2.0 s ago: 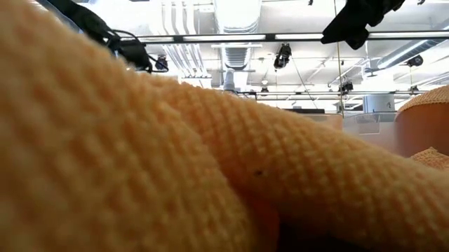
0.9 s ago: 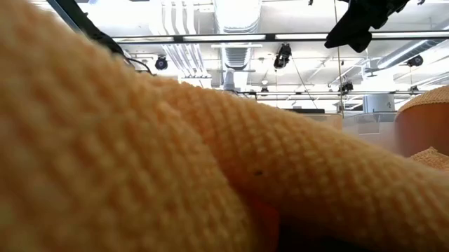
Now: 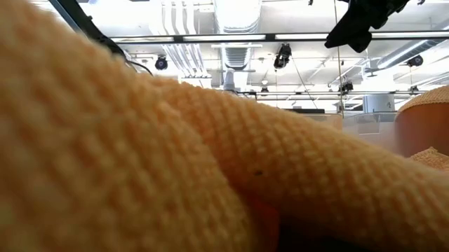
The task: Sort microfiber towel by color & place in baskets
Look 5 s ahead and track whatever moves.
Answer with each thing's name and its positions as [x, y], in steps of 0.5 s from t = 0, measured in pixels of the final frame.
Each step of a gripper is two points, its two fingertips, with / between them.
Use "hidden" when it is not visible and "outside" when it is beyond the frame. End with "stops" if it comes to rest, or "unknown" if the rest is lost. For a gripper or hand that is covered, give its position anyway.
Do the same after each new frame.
blue-grey microfiber towel: hidden hidden hidden [174, 59] [194, 68] [232, 85] [269, 102] [279, 106] stops
left gripper: [133, 116]/[138, 116] [136, 114]/[140, 114] [149, 88]/[153, 87] outside outside outside outside outside [124, 22]/[119, 0] outside outside

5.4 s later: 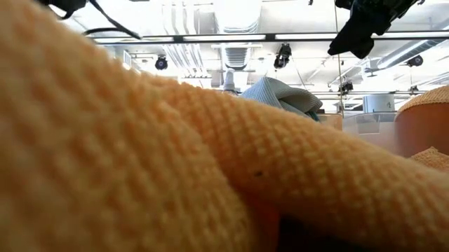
orange microfiber towel: hidden hidden hidden hidden hidden hidden [159, 45] [168, 41] [172, 39] [175, 38] [176, 38]
right gripper: [328, 54]/[330, 46] [328, 54]/[330, 46] [328, 54]/[330, 46] [328, 54]/[330, 46] [328, 54]/[330, 46] [325, 49]/[327, 41] [302, 22]/[303, 12] [272, 24]/[271, 14] [245, 16]/[244, 8] [218, 9]/[218, 2] outside

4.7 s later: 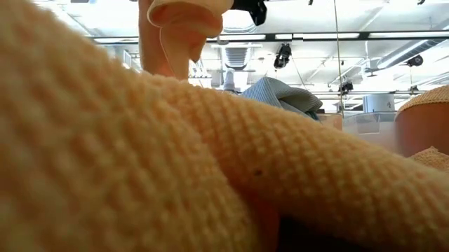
orange microfiber towel: [177, 37] [176, 38] [176, 39] [176, 39] [176, 39] [177, 39] [176, 39] [171, 40] stops
right gripper: [207, 6]/[207, 0] outside outside outside outside outside outside outside [188, 4]/[188, 0] [188, 2]/[188, 0] outside

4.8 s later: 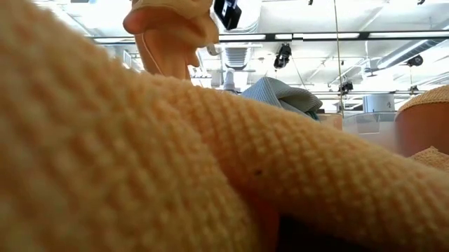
orange microfiber towel: [170, 39] [173, 48] [189, 60] [220, 60] [254, 62] [269, 57] [283, 54] [334, 49] [366, 51] [371, 59] [376, 59]

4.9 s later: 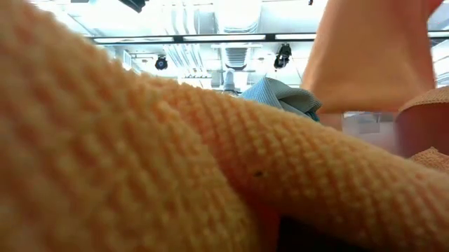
orange microfiber towel: [372, 58] [393, 63] [394, 68] [398, 77] [400, 87] [400, 98] [398, 96] [396, 97] [392, 105] [388, 113] [386, 116]
left gripper: [140, 12]/[147, 1] [140, 12]/[147, 1] [140, 12]/[147, 1] [140, 12]/[147, 1] [140, 12]/[147, 1] [140, 12]/[147, 1] [140, 14]/[147, 4] [139, 23]/[144, 17] stops
right gripper: outside outside outside [407, 2]/[414, 0] [406, 23]/[409, 19] [404, 57]/[401, 52] [392, 52]/[386, 47] [388, 50]/[379, 46] outside outside outside

